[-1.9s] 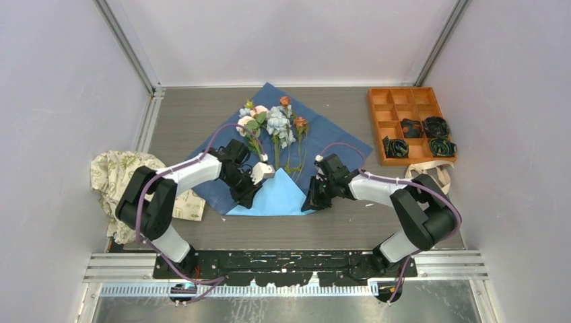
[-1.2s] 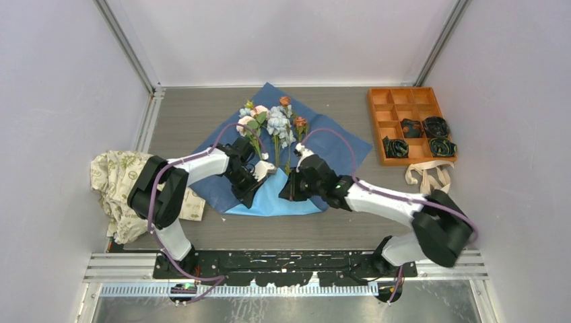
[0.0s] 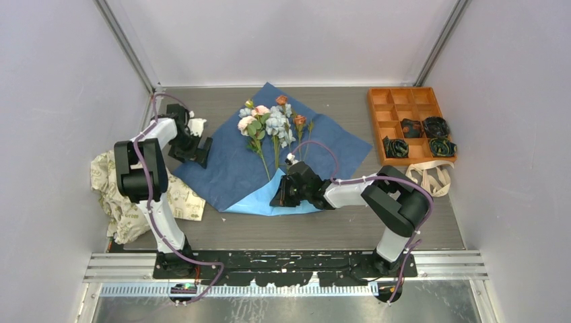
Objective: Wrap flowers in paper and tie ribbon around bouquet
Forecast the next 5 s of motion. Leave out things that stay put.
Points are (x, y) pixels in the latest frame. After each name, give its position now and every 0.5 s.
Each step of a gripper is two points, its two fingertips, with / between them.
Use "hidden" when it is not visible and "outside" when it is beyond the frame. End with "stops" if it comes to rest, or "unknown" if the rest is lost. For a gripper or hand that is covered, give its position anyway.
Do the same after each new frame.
blue wrapping paper: (272, 159) (272, 159) (272, 159) (272, 159) (272, 158) (282, 155) (292, 152) (298, 151) (298, 151) (296, 151) (288, 153)
robot's left gripper: (185, 162)/(206, 167) (210, 169)/(210, 169) (203, 182)/(214, 184) (209, 215)/(228, 202) (216, 211)/(229, 198) (224, 193)/(225, 193) (251, 169)/(251, 170) (275, 179)/(275, 179) (274, 180)/(275, 180) (267, 177)/(268, 177) (228, 187)/(231, 187)
robot's right gripper: (272, 203)/(272, 203) (272, 203)/(272, 203) (272, 203)/(272, 203) (272, 203)/(272, 203) (273, 201)/(273, 201) (273, 201)/(273, 201) (270, 198)/(270, 198) (271, 189)/(271, 189) (287, 187)/(287, 187) (278, 194)/(278, 194) (278, 193)/(278, 193)

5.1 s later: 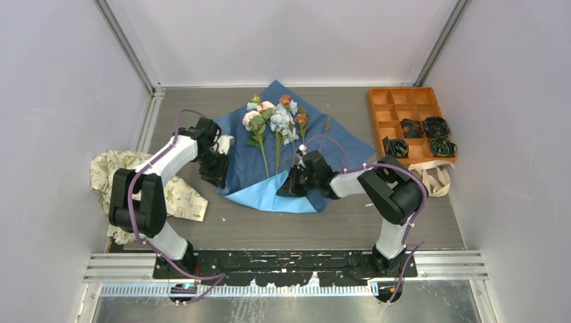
robot's left gripper: (218, 185)/(224, 186) (268, 194)/(268, 195) (235, 205)/(235, 206) (223, 197)/(223, 197) (264, 199)/(264, 199) (263, 199)/(264, 199) (263, 199)/(264, 199) (263, 199)/(264, 199) (263, 199)/(266, 200) (285, 198)/(288, 201) (285, 196)/(288, 198)
robot's right gripper: (278, 194)/(278, 194) (279, 193)/(279, 193) (279, 193)/(279, 193) (280, 193)/(280, 193) (281, 195)/(281, 195) (313, 212)/(313, 212) (309, 212)/(321, 220) (308, 208)/(313, 213) (314, 207)/(314, 207) (313, 208)/(318, 212) (298, 203)/(307, 213)

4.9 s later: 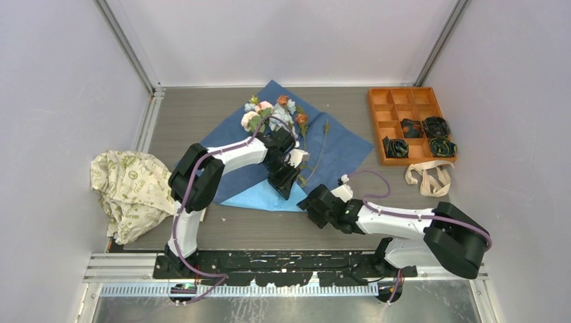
blue wrapping paper: (277, 154) (272, 152) (263, 147) (244, 150) (237, 151) (236, 151) (236, 152) stops
bunch of artificial flowers: (277, 128) (274, 127) (268, 125) (251, 125) (244, 128) stops
robot's left gripper: (285, 196)/(288, 198) (284, 194)/(287, 196) (279, 188)/(282, 189) (269, 180)/(275, 180) (211, 138)/(226, 132) (239, 148)/(257, 143) (241, 149)/(242, 149) (232, 162)/(232, 162) (232, 161)/(232, 161) (223, 134)/(229, 133) (255, 193)/(256, 193)
robot's right gripper: (299, 205)/(309, 215) (302, 203)/(302, 203) (293, 193)/(293, 193) (277, 199)/(277, 199) (274, 200)/(274, 200) (274, 199)/(274, 199) (275, 201)/(275, 194) (252, 221)/(256, 202) (268, 204)/(268, 204) (269, 206)/(269, 206) (265, 203)/(265, 203)

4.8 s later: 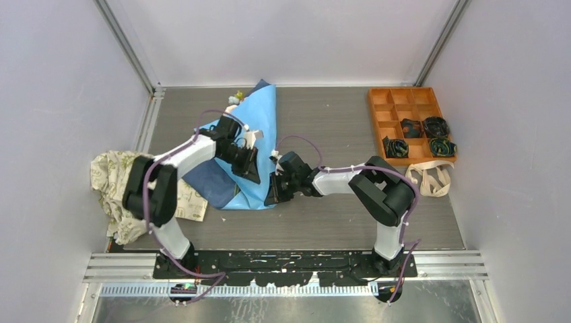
blue wrapping paper: (234, 155) (234, 154) (235, 153) (235, 153) (235, 153) (235, 153) (237, 152) (241, 151) (244, 149) stops
bunch of artificial flowers: (242, 130) (242, 130) (241, 130) (240, 130) (240, 130) (240, 131) (243, 131) (248, 130) (253, 129) stops
robot's left gripper: (259, 181)/(260, 182) (253, 195)/(254, 195) (254, 196)/(255, 196) (254, 196)/(255, 196) (246, 190)/(247, 189) (181, 164)/(199, 156) (183, 161)/(204, 157) (226, 158)/(226, 158) (228, 149)/(231, 149) (199, 181)/(216, 173) (209, 196)/(225, 185)
robot's right gripper: (266, 204)/(266, 204) (264, 193)/(264, 193) (269, 124)/(269, 124) (283, 106)/(283, 106) (251, 169)/(251, 169) (256, 188)/(256, 188) (263, 192)/(263, 192) (273, 196)/(273, 196) (265, 191)/(265, 191) (261, 187)/(261, 187) (261, 187)/(261, 187)

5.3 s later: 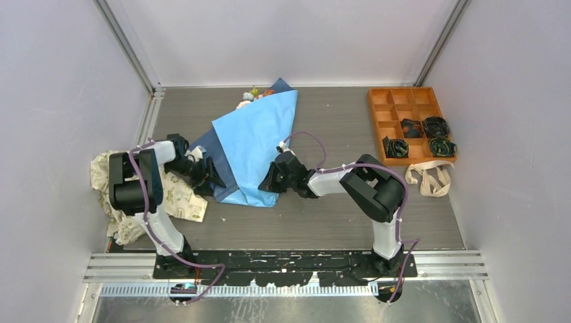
blue wrapping paper: (245, 148) (245, 147) (245, 148) (245, 148) (245, 148) (245, 148) (245, 148) (245, 148) (259, 144) (271, 141) (270, 142)
robot's left gripper: (217, 194)/(226, 187) (216, 185)/(225, 179) (205, 161)/(217, 157) (205, 186)/(219, 175) (217, 195)/(230, 184) (216, 192)/(226, 182) (213, 182)/(222, 174) (207, 170)/(214, 164) (226, 155)/(227, 154) (275, 151)/(275, 151) (275, 160)/(275, 160)

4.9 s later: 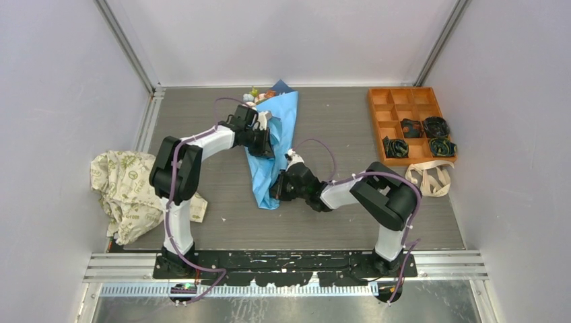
robot's left gripper: (274, 158)/(275, 158) (276, 163)/(277, 163) (285, 163)/(286, 163) (289, 169)/(289, 169) (289, 169)/(289, 169) (288, 168)/(290, 169) (294, 185)/(298, 192) (289, 179)/(290, 179) (288, 207)/(288, 208) (252, 148)/(265, 157) (255, 168)/(269, 174)
robot's right gripper: (268, 193)/(268, 193) (292, 171)/(299, 174) (283, 167)/(283, 167) (292, 183)/(294, 184) (297, 150)/(306, 156) (299, 146)/(299, 146) (305, 141)/(305, 141) (305, 141)/(305, 141) (304, 134)/(304, 134) stops

